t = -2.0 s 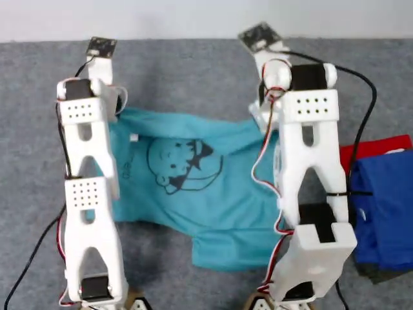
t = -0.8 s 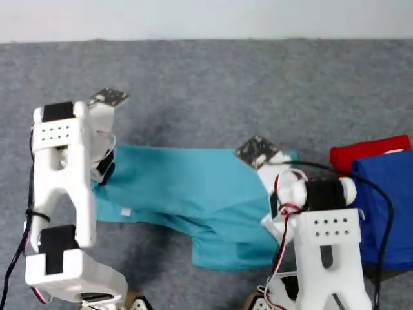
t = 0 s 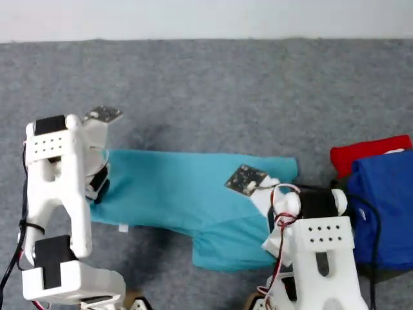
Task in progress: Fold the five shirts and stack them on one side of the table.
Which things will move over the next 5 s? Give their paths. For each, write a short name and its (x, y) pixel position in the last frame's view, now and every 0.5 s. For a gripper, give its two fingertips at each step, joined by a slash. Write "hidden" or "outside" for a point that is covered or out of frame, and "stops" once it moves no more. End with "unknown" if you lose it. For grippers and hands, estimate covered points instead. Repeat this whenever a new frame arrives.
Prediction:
left gripper: (94, 203)/(97, 203) (94, 205)/(99, 206) (75, 192)/(90, 195) (87, 170)/(110, 174) (106, 167)/(126, 168) (112, 169)/(124, 169) (115, 163)/(123, 163) (117, 158)/(122, 158) (102, 166)/(112, 167) (90, 170)/(104, 172) (87, 157)/(102, 158)
right gripper: (284, 253)/(288, 251) (272, 262)/(283, 252) (274, 257)/(286, 244) (296, 205)/(311, 195) (279, 190)/(295, 183) (273, 181)/(288, 174) (276, 182)/(287, 175) (278, 183)/(286, 176) (270, 224)/(276, 211) (263, 258)/(268, 241) (259, 262)/(261, 246)

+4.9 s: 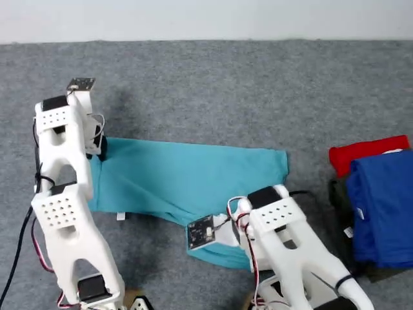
teal T-shirt: (196, 194) (196, 194) (196, 195) (192, 186) (189, 182) (188, 180) stops
left gripper: (89, 160)/(103, 161) (79, 145)/(95, 145) (85, 145)/(101, 146) (85, 145)/(101, 146) (85, 145)/(101, 146) (85, 145)/(100, 145) (85, 145)/(100, 146) (87, 150)/(102, 151) (89, 153)/(103, 154) (87, 160)/(103, 161) (82, 172)/(101, 171)
right gripper: (263, 261)/(265, 244) (245, 268)/(247, 253) (242, 262)/(243, 258) (252, 225)/(253, 222) (245, 204)/(247, 200) (244, 183)/(249, 178) (234, 207)/(241, 198) (216, 212)/(224, 199) (210, 195)/(219, 182) (243, 183)/(255, 173) (265, 182)/(277, 173)

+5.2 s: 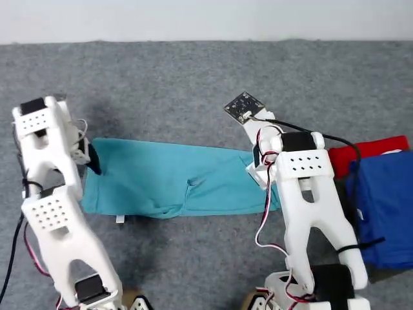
teal T-shirt: (185, 180) (187, 180) (188, 180) (197, 180) (218, 180) (228, 179) (233, 178) (235, 177) (234, 180) (233, 182) (232, 184)
left gripper: (79, 176)/(100, 174) (95, 176)/(104, 177) (99, 178)/(103, 178) (136, 152)/(139, 153) (217, 165)/(221, 167) (251, 166)/(254, 168) (263, 160)/(270, 164) (256, 151)/(269, 159) (232, 151)/(245, 157) (207, 151)/(221, 156) (188, 151)/(201, 155)
right gripper: (265, 182)/(277, 173) (265, 182)/(277, 173) (265, 182)/(277, 173) (268, 182)/(281, 173) (338, 181)/(355, 178) (339, 182)/(356, 179) (352, 186)/(369, 184) (360, 192)/(377, 190) (316, 195)/(331, 191) (273, 198)/(285, 192) (246, 203)/(257, 195)

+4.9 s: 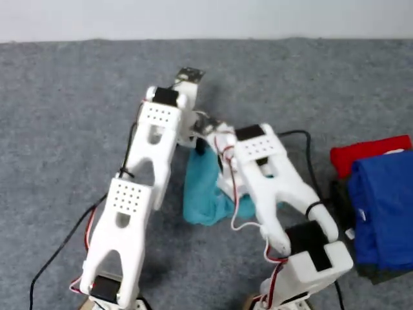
teal T-shirt: (232, 184) (232, 184) (232, 184) (232, 184) (232, 184) (233, 185) (233, 186) (234, 186) (234, 185) (234, 184) (240, 178)
left gripper: (188, 151)/(201, 155) (188, 151)/(201, 155) (188, 151)/(201, 155) (188, 151)/(201, 155) (188, 151)/(201, 155) (188, 151)/(201, 155) (188, 151)/(201, 155) (185, 146)/(199, 150) (171, 122)/(193, 125) (170, 107)/(197, 112) (168, 108)/(197, 113)
right gripper: (237, 200)/(248, 192) (281, 212)/(293, 203) (232, 183)/(245, 175) (219, 152)/(234, 145) (221, 172)/(232, 165) (238, 195)/(247, 189) (258, 211)/(267, 205) (282, 195)/(297, 190) (274, 182)/(289, 179) (268, 180)/(276, 177) (274, 169)/(278, 167)

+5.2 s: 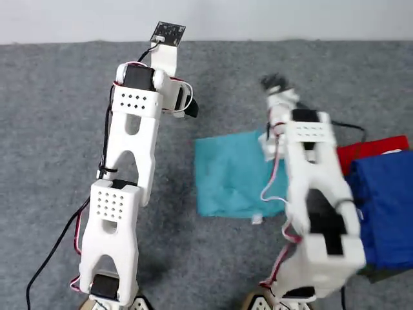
teal T-shirt: (244, 175) (316, 123) (354, 158) (391, 193) (400, 203) (401, 206) stops
left gripper: (167, 112)/(196, 118) (167, 112)/(196, 118) (167, 114)/(196, 119) (167, 115)/(196, 120) (163, 131)/(193, 137) (159, 151)/(189, 157) (149, 169)/(180, 176) (114, 183)/(151, 189) (86, 195)/(127, 200) (81, 202)/(121, 206) (76, 209)/(115, 213)
right gripper: (279, 162)/(283, 161) (336, 127)/(339, 126) outside outside outside outside (304, 232)/(320, 226) (309, 239)/(329, 236) (313, 245)/(336, 243) (315, 241)/(339, 240) (316, 237)/(341, 236)

